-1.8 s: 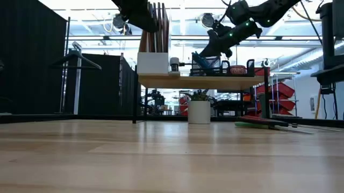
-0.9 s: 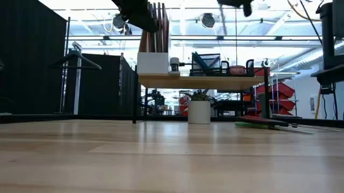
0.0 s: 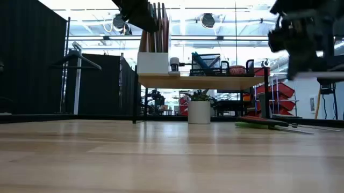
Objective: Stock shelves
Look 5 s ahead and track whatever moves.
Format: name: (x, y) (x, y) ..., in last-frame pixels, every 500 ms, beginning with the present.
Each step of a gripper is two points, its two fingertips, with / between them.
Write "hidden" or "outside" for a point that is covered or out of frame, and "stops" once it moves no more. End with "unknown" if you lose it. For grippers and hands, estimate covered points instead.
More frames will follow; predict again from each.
lavender pen: (322, 76) (333, 103) (341, 125) hidden (341, 130) stops
right gripper: (289, 79)/(293, 79) (316, 107)/(320, 107) (337, 131)/(342, 131) (330, 120)/(335, 119) (277, 77)/(282, 77) (212, 44)/(218, 48) (204, 47)/(209, 50) (195, 50)/(201, 52) (189, 52)/(195, 53) stops

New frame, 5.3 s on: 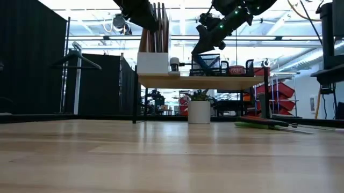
blue pen: (203, 63) (205, 60) (210, 40) (226, 24) (276, 52) (322, 101) (340, 126) hidden hidden hidden hidden
right gripper: (191, 53)/(194, 54) (193, 47)/(196, 48) (201, 24)/(204, 26) (215, 7)/(218, 8) (247, 45)/(250, 45) (290, 99)/(295, 99) (325, 127)/(330, 128) (337, 130)/(343, 131) (327, 123)/(335, 124) (279, 78)/(285, 81) (214, 37)/(219, 40)

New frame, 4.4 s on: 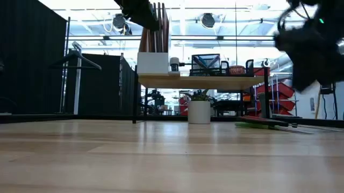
blue pen: (203, 65) (203, 65) (203, 65) (203, 65) (204, 64) (204, 62) (203, 63) (203, 63) (203, 63) (204, 54) (205, 44)
right gripper: (294, 89)/(301, 92) (217, 35)/(223, 39) (202, 44)/(206, 46) (196, 54)/(200, 55) (197, 56)/(200, 57) (196, 50)/(198, 51) (206, 23)/(209, 25) (203, 32)/(207, 33) (192, 47)/(197, 48) (192, 40)/(197, 42) (195, 28)/(199, 29)

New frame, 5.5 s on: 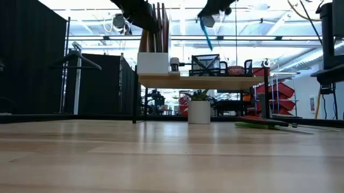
blue pen: (206, 34) (235, 42) (264, 51) (307, 80) (330, 111) hidden hidden hidden hidden hidden hidden
right gripper: (198, 16)/(200, 17) (217, 27)/(220, 28) (236, 39)/(239, 39) (267, 72)/(271, 73) (307, 110)/(311, 110) (331, 130)/(336, 130) (336, 133)/(343, 133) outside outside outside outside

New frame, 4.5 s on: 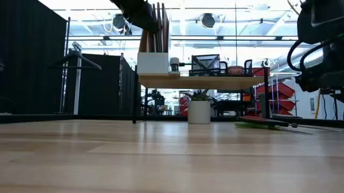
left gripper: (155, 33)/(159, 31) (153, 34)/(157, 31) (151, 35)/(155, 32) (147, 32)/(150, 29) (141, 27)/(144, 24) stops
right gripper: outside outside (202, 24)/(208, 28) (200, 34)/(205, 38) (196, 51)/(200, 53) (195, 57)/(198, 57) (194, 59)/(197, 60) (195, 57)/(197, 58) (195, 53)/(198, 54) (192, 54)/(195, 55) (190, 58)/(194, 59)

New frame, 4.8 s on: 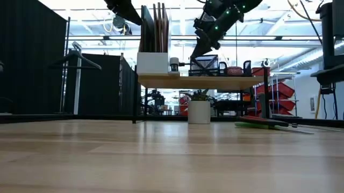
right gripper: (190, 58)/(193, 59) (192, 59)/(194, 60) (192, 58)/(195, 60) (195, 55)/(198, 56) (196, 46)/(198, 47) (191, 52)/(195, 54) (190, 56)/(194, 57) (197, 51)/(200, 53) (206, 45)/(209, 46) (199, 56)/(203, 56) (194, 60)/(197, 61)

